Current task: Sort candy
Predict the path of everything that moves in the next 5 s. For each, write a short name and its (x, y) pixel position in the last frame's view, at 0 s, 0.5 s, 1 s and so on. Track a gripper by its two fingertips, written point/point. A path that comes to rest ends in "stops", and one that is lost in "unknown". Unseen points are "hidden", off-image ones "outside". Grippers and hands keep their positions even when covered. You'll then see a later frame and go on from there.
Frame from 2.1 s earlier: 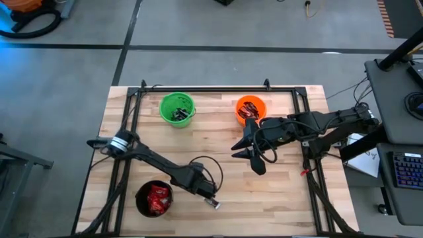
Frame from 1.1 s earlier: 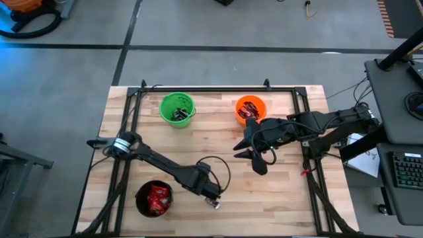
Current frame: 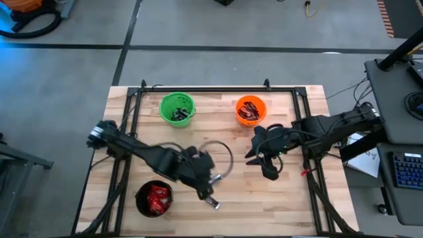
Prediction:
black and silver candy bar: (215, 180) (215, 180) (214, 179) (214, 179) (215, 179) (217, 177) (217, 171) (215, 163) (215, 159) (215, 155) (219, 157)
robot's left gripper: (209, 172)/(210, 173) (214, 177)/(215, 180) (212, 181)/(213, 183) (211, 175)/(213, 184) (212, 179)/(214, 185) (213, 181)/(214, 182) (216, 169)/(216, 171) (209, 163)/(210, 164) (207, 157)/(207, 159) (212, 157)/(212, 158) (216, 158)/(216, 160)
robot's right gripper: (247, 164)/(246, 158) (245, 165)/(244, 160) (239, 162)/(238, 157) (237, 156)/(237, 151) (236, 152)/(237, 148) (236, 152)/(237, 148) (238, 161)/(238, 156) (231, 164)/(230, 157) (224, 165)/(223, 152) (224, 163)/(224, 151) (221, 164)/(221, 153)

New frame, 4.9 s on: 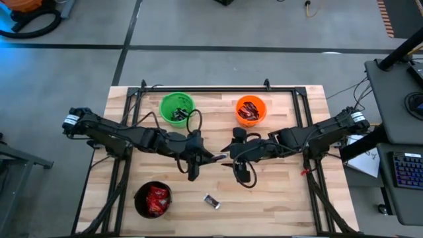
black and silver candy bar: (219, 157) (219, 157) (221, 153) (231, 128) (215, 113) (192, 110) (183, 112) (180, 114) stops
robot's left gripper: (216, 158)/(216, 160) (215, 158)/(216, 160) (212, 155)/(213, 160) (201, 150)/(202, 159) (184, 136)/(186, 145) (171, 125)/(174, 133) (170, 124)/(173, 132) (173, 126)/(176, 135) (190, 149)/(191, 157) (199, 170)/(199, 180) (208, 185)/(208, 194)
robot's right gripper: (222, 164)/(221, 152) (221, 161)/(221, 158) (223, 158)/(223, 157) (234, 130)/(234, 129) (218, 116)/(218, 116) (195, 110)/(195, 109) (189, 112)/(191, 111) (189, 112)/(194, 107) (204, 115)/(207, 107) (222, 131)/(225, 122) (240, 144)/(243, 134)

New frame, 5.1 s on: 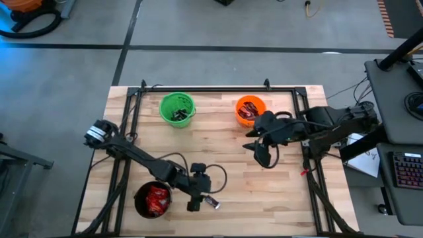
black and silver candy bar: (212, 202) (212, 202) (212, 202) (212, 202) hidden (215, 192) hidden hidden hidden hidden hidden
robot's left gripper: (210, 186)/(209, 196) (212, 195)/(209, 204) (213, 196)/(210, 205) (212, 199)/(211, 202) (214, 192)/(213, 194) (213, 184)/(212, 187) (212, 183)/(211, 194) (211, 188)/(210, 196) (211, 191)/(211, 192) (213, 188)/(212, 189) (213, 174)/(213, 175)

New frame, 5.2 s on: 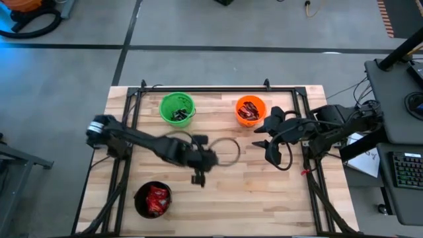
black and silver candy bar: hidden (188, 126) (179, 110) (180, 112) stops
robot's left gripper: (211, 162)/(211, 163) (190, 131)/(191, 132) (175, 99)/(176, 100) (180, 105)/(181, 106) (178, 107)/(181, 110) (173, 106)/(176, 112) (158, 105)/(158, 110) (146, 113)/(144, 119) (148, 118)/(146, 125) (156, 127)/(153, 134) (165, 133)/(164, 140)
robot's right gripper: (253, 143)/(255, 133) (252, 137)/(255, 127) (243, 101)/(249, 92) (239, 73)/(246, 66) (239, 78)/(245, 70) (243, 95)/(246, 87) (248, 106)/(251, 99) (268, 120)/(269, 112) (286, 122)/(286, 115) (277, 125)/(278, 118) (271, 124)/(273, 118)

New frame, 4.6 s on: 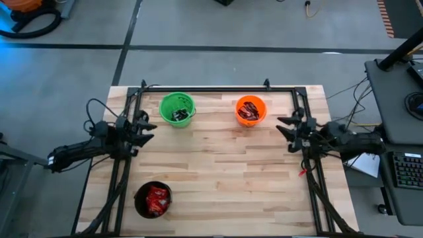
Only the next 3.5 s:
robot's left gripper: (157, 128)/(155, 135) (166, 133)/(165, 140) stops

